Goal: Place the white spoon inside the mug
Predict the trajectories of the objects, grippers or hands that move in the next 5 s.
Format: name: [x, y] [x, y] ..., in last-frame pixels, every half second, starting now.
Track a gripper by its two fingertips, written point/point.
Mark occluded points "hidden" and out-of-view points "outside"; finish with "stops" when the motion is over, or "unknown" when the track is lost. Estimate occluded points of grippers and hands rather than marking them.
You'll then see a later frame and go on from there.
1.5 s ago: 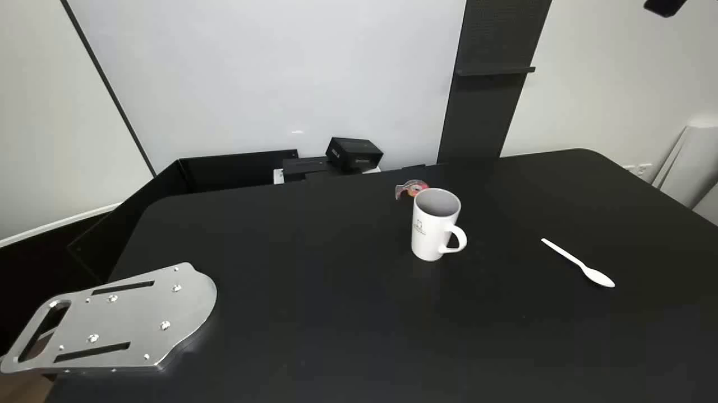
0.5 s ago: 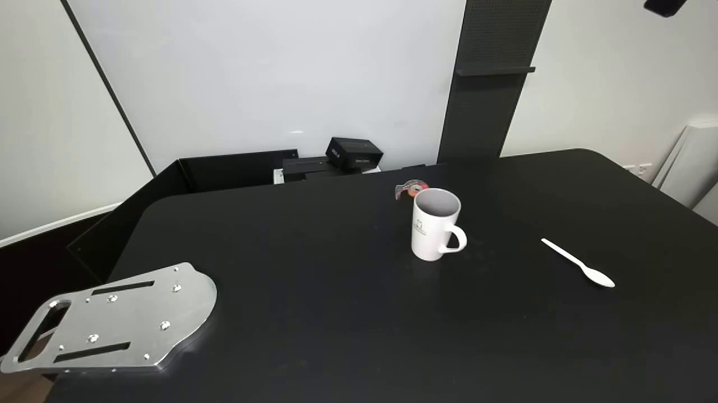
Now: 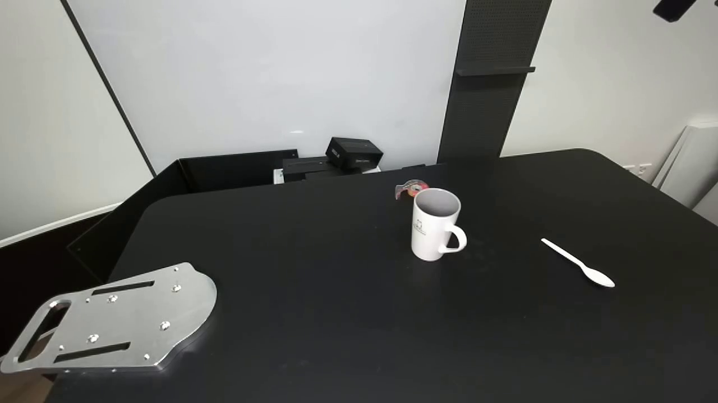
black robot gripper: outside outside [632, 102]/[679, 96] [624, 123]/[668, 113] [609, 150]/[650, 137] [602, 160]/[643, 148] [597, 174]/[637, 162] [586, 199]/[625, 186] [576, 224]/[614, 210] [572, 239]/[610, 223] [570, 252]/[607, 234]

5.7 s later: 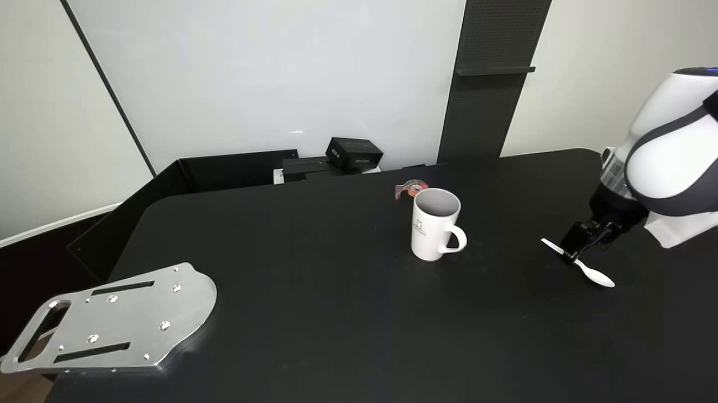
white plastic spoon: [579, 263] [579, 263] [580, 262] [587, 249] [595, 224] [603, 195] [575, 177] [515, 166] [471, 164] [447, 167] [439, 194]
black robot gripper: [565, 262]/[604, 245] [568, 269]/[595, 257] [576, 264]/[582, 260] [583, 252]/[588, 248] [589, 226]/[597, 224] [596, 196]/[607, 196] [567, 178]/[581, 179] [513, 169]/[523, 171] [469, 167]/[478, 169] [446, 170]/[455, 174] [436, 189]/[448, 192]

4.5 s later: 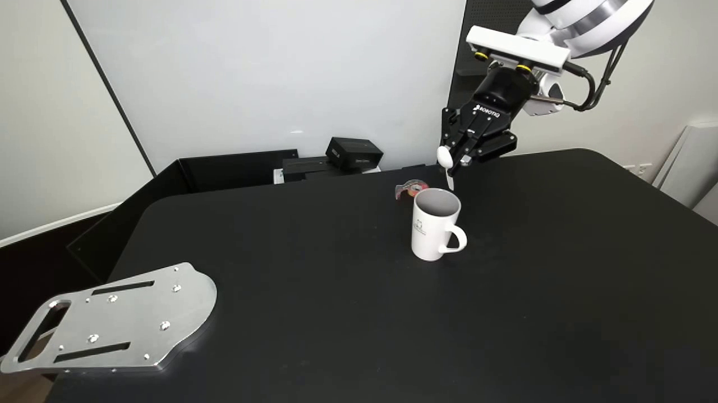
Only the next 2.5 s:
white plastic spoon: [448, 166] [440, 193] [433, 217] [434, 222] [434, 227] [434, 229]
black robot gripper: [447, 169]/[455, 172] [437, 188]/[448, 191] [430, 199]/[445, 203] [441, 164]/[471, 173] [452, 129]/[496, 143] [458, 111]/[509, 127]

